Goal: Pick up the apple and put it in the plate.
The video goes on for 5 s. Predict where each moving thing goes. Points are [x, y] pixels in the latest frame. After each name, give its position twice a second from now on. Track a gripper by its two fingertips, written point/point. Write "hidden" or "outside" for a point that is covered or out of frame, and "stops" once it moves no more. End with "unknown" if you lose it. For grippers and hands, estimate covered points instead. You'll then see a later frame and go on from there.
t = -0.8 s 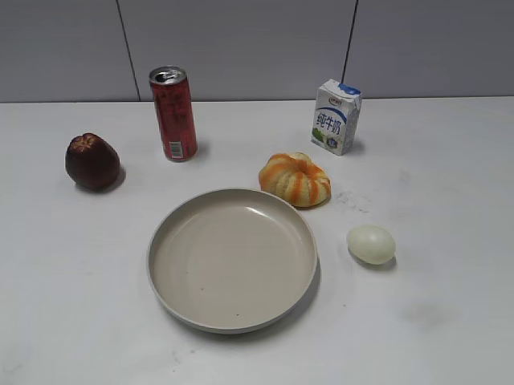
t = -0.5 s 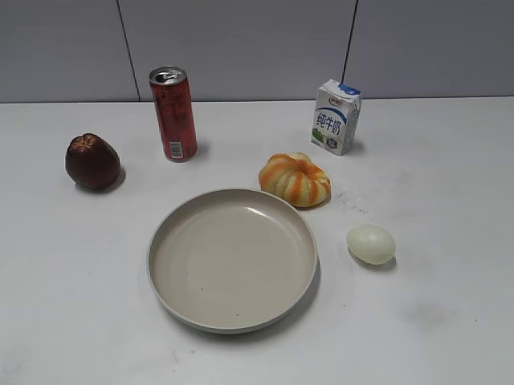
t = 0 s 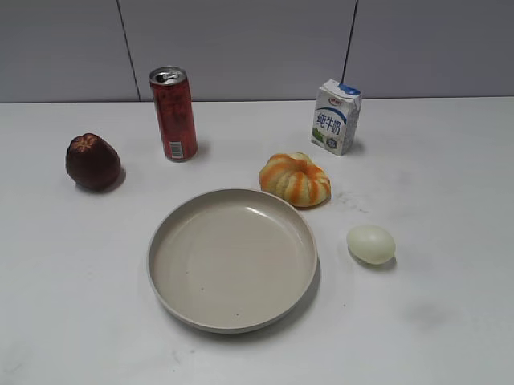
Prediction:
dark red apple: [92, 162] [92, 162] [92, 162] [92, 162] [92, 162] [87, 158] [88, 141] [120, 158] [169, 203] [217, 248] [227, 256]
robot's left gripper: outside outside outside [36, 112]/[78, 122] [68, 137]/[105, 146] [71, 151]/[103, 159] [52, 101]/[87, 111] [136, 149]/[166, 173] [216, 201]/[242, 232] [213, 227]/[242, 265] [187, 159]/[223, 193]

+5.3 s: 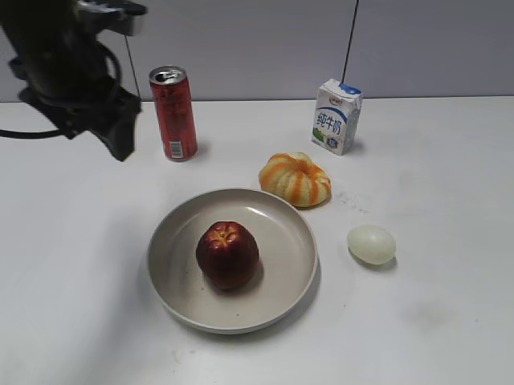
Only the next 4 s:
robot's left gripper: [88, 133]/[127, 156] outside outside outside outside stops

